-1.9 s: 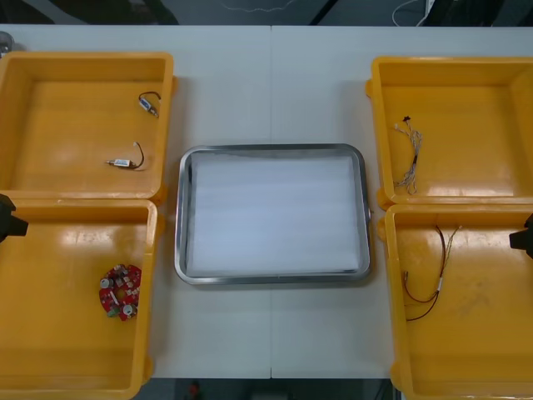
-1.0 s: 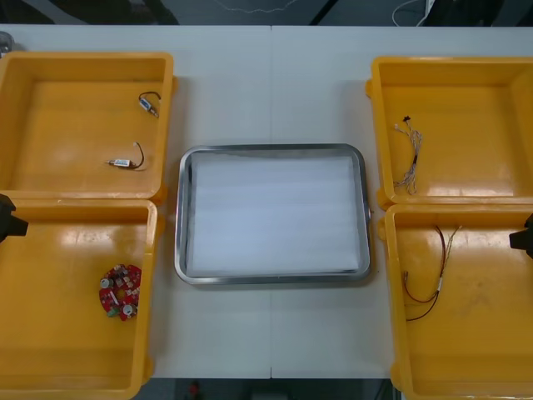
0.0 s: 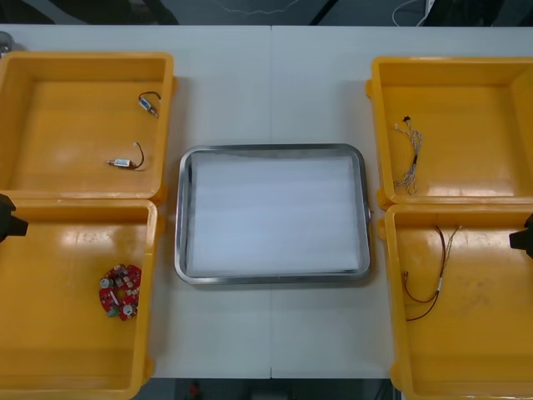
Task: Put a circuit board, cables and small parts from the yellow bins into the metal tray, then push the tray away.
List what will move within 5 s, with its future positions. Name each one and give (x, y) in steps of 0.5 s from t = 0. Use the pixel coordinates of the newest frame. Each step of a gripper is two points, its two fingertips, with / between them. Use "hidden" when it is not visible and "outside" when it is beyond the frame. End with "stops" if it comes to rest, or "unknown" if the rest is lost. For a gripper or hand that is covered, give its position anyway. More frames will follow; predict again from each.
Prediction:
robot's left gripper: (23, 231)/outside (23, 231)/outside (23, 231)/outside (25, 232)/outside (34, 254)/(3, 250) (54, 267)/(30, 255) (91, 279)/(71, 265) (107, 295)/(88, 279) (119, 287)/(101, 272) (120, 291)/(101, 277) (113, 287)/(107, 282)
robot's right gripper: (511, 242)/outside (511, 242)/outside (511, 242)/outside (511, 242)/outside (512, 245)/outside (491, 257)/(523, 267) (460, 288)/(490, 302) (443, 277)/(471, 291) (427, 282)/(453, 295) (418, 289)/(444, 301) (431, 294)/(432, 294)

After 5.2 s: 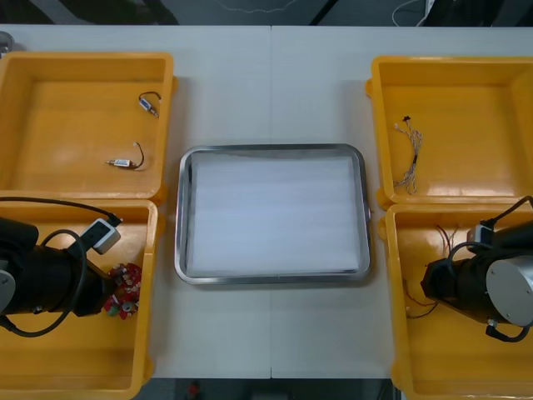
round red circuit board: (122, 290) (97, 285) (53, 268) (49, 244) (104, 235) (171, 231) (226, 229) (230, 239) stops
red, black and yellow cable: (436, 277) (481, 269) (495, 255) (506, 256) (506, 257) (505, 257) (503, 257) (502, 253) (489, 248) (439, 240) (364, 228)
robot's left gripper: (113, 286)/(107, 282) (86, 282)/(80, 277) (34, 263)/(27, 258) (31, 242)/(23, 237) (91, 217)/(83, 212) (180, 212)/(171, 208) (215, 233)/(206, 230) (221, 244)/(211, 242) (226, 233)/(199, 230) (193, 193)/(163, 195) (133, 153)/(104, 160)
robot's right gripper: (440, 293)/(440, 293) (485, 287)/(485, 287) (504, 262)/(505, 263) (521, 265)/(522, 264) (526, 260)/(527, 260) (520, 263)/(521, 263) (519, 263)/(520, 263) (518, 260)/(519, 260) (511, 253)/(512, 253) (457, 241)/(458, 241) (382, 222)/(382, 221)

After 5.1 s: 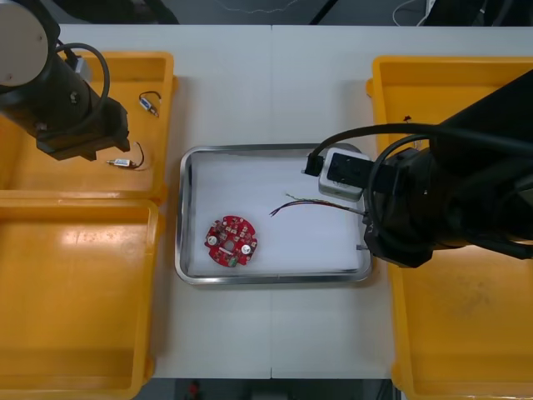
red, black and yellow cable: (348, 226) (337, 238) (314, 232) (310, 237) (309, 233) stops
small silver motor with wire: (127, 161) (127, 161) (127, 161) (127, 161) (127, 161) (130, 160) (126, 150) (126, 139) (149, 148) (189, 174) (210, 188)
robot's left gripper: (126, 150)/(97, 158) (115, 124)/(91, 142) (114, 136)/(95, 155) (132, 151)/(114, 169) (137, 153)/(119, 171) (134, 159)/(125, 168) (131, 159)/(126, 164) (125, 137)/(119, 141) (147, 139)/(140, 142) (199, 167)/(192, 168) (215, 183)/(208, 183)
robot's right gripper: (369, 218)/(369, 217) (355, 224)/(355, 224) (330, 220)/(330, 219) (321, 235)/(321, 235) (325, 247)/(323, 220) (337, 233)/(337, 206) (351, 210)/(355, 181) (398, 163)/(408, 133) (488, 115)/(512, 89) (526, 111)/outside (489, 119)/(521, 122)

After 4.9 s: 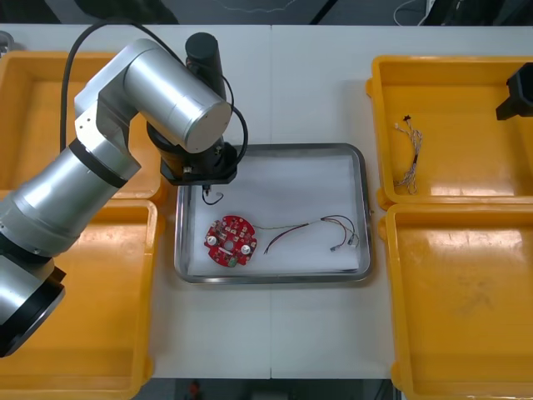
white twisted cable: (410, 156) (410, 156) (410, 156) (410, 156) (410, 156) (410, 156) (422, 159) (436, 155) (447, 121) (429, 110) (368, 134)
robot's left gripper: (212, 182)/(205, 182) (228, 184)/(202, 185) (229, 179)/(202, 180) (191, 136)/(163, 145) (136, 124)/(111, 138) (123, 112)/(101, 129) (128, 89)/(111, 108) (144, 90)/(128, 108) (159, 100)/(143, 117) (161, 98)/(145, 114) (154, 106)/(149, 111)
robot's right gripper: (500, 118)/(531, 118) (452, 128)/(480, 136) (418, 136)/(444, 143) (413, 150)/(439, 155) (409, 162)/(434, 167) (407, 167)/(431, 172) (418, 169)/(419, 169) (447, 172)/(447, 172) (466, 121)/(467, 121) (445, 100)/(446, 100) (384, 143)/(385, 143)

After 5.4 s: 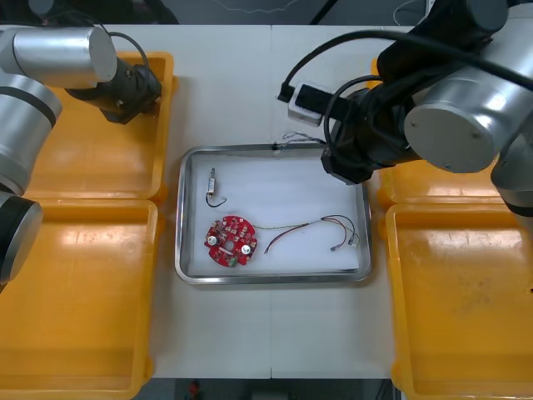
white twisted cable: (319, 153) (308, 168) (300, 180) stops
small silver motor with wire: (148, 103) (133, 94) (123, 87) (130, 92) (137, 98) (171, 126) (224, 169) (237, 182) (240, 188) (242, 193) (242, 193)
robot's left gripper: (154, 105)/(148, 110) (138, 94)/(133, 100) (124, 89)/(117, 94) (118, 100)/(109, 104) (138, 98)/(129, 101) (179, 116)/(169, 118) (234, 170)/(225, 171) (247, 191)/(239, 191) (252, 192)/(228, 192) (244, 180)/(216, 182) (200, 137)/(171, 145)
robot's right gripper: (331, 148)/(332, 148) (306, 163)/(307, 162) (306, 177)/(306, 176) (303, 196)/(306, 171) (334, 201)/(340, 174) (369, 155)/(389, 131) (454, 175)/(485, 160) (504, 210)/outside (513, 242)/outside (514, 254)/outside (501, 249)/outside

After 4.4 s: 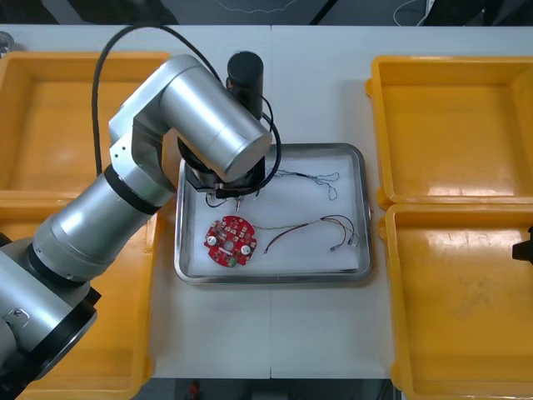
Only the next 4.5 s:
small silver motor with wire: (212, 188) (212, 188) (212, 188) (212, 188) (212, 188) (212, 188) (212, 188) (212, 188) (214, 186) (222, 181)
robot's left gripper: (246, 183)/(219, 185) (216, 145)/(186, 151) (127, 142)/(97, 149) (63, 177)/(32, 183) (36, 232)/(2, 237) (22, 254)/outside stops
robot's right gripper: (514, 254)/outside (509, 253)/outside (440, 225)/(470, 221) (400, 247)/(423, 227) (358, 262)/(375, 234) (312, 277)/(324, 249) (273, 294)/(281, 265) (272, 288)/(278, 260) (273, 291)/(275, 263) (272, 281)/(272, 273)

